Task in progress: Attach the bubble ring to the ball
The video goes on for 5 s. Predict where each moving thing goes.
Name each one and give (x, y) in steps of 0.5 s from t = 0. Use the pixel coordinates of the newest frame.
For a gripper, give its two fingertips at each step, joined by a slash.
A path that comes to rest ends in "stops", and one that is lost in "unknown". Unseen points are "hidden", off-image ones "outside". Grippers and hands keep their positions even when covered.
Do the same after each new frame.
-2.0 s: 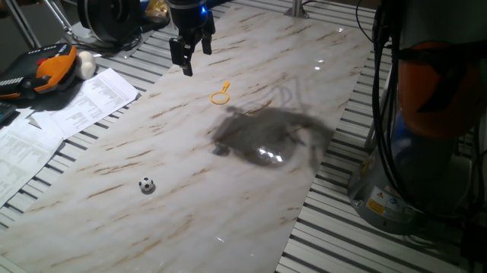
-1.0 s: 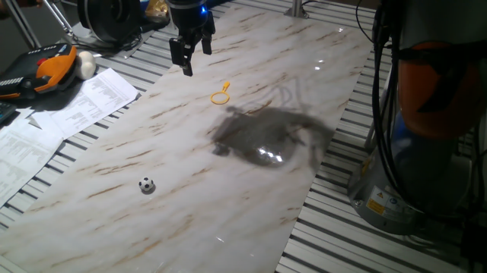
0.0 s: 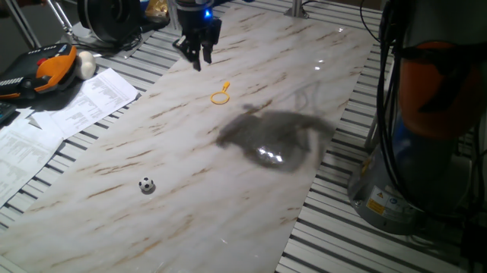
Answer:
gripper: (199, 66)/(207, 60) (212, 56)/(212, 56) (217, 55)/(217, 55) (215, 54)/(215, 54) (215, 54)/(215, 54) (215, 53)/(215, 53) (216, 54)/(219, 54) (220, 61)/(223, 60) (224, 66)/(228, 66) (221, 72)/(230, 72) (222, 78)/(231, 79)

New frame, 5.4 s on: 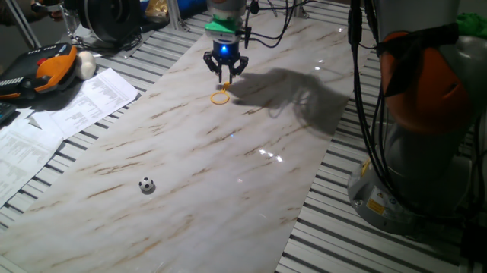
yellow bubble ring: (221, 93) (221, 93) (221, 93) (221, 93) (222, 93) (221, 89) (213, 84) (206, 80) (207, 80) (207, 80) (203, 83)
gripper: (220, 80)/(229, 81) (214, 79)/(228, 81) (215, 81)/(229, 84) (215, 83)/(228, 85) (220, 85)/(224, 85) (220, 82)/(224, 82) (213, 75)/(218, 75) (206, 72)/(211, 73) stops

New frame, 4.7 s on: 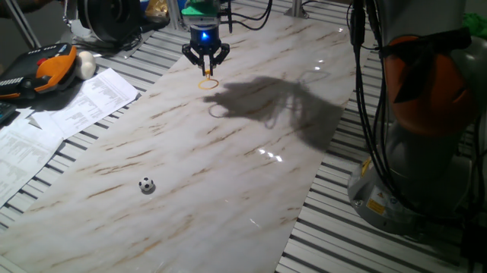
yellow bubble ring: (208, 80) (200, 85) (192, 90) (184, 95) (175, 101) (167, 107) (169, 107) (162, 110) (149, 128) (139, 146) (131, 165)
gripper: (204, 73)/(209, 73) (201, 72)/(206, 73) (193, 77)/(199, 78) (184, 85)/(189, 85) (171, 95)/(176, 96) (169, 95)/(174, 96) (169, 95)/(174, 96) (163, 98)/(169, 98) (153, 109)/(159, 109) (146, 128)/(151, 130) (137, 144)/(143, 146)

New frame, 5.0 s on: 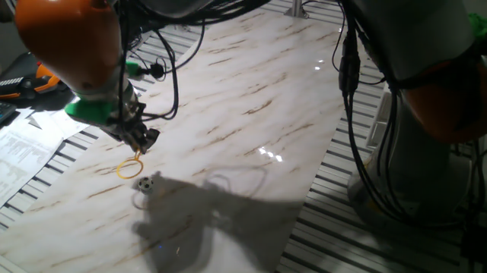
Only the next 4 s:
yellow bubble ring: (131, 165) (135, 168) (139, 173) (142, 177) (145, 178) stops
gripper: (137, 144)/(143, 146) (139, 148)/(145, 150) (141, 156)/(147, 158) (144, 157)/(150, 158) (147, 158)/(153, 159) (146, 158)/(153, 159) (142, 157)/(154, 160) (135, 151)/(154, 152) (139, 131)/(159, 129)

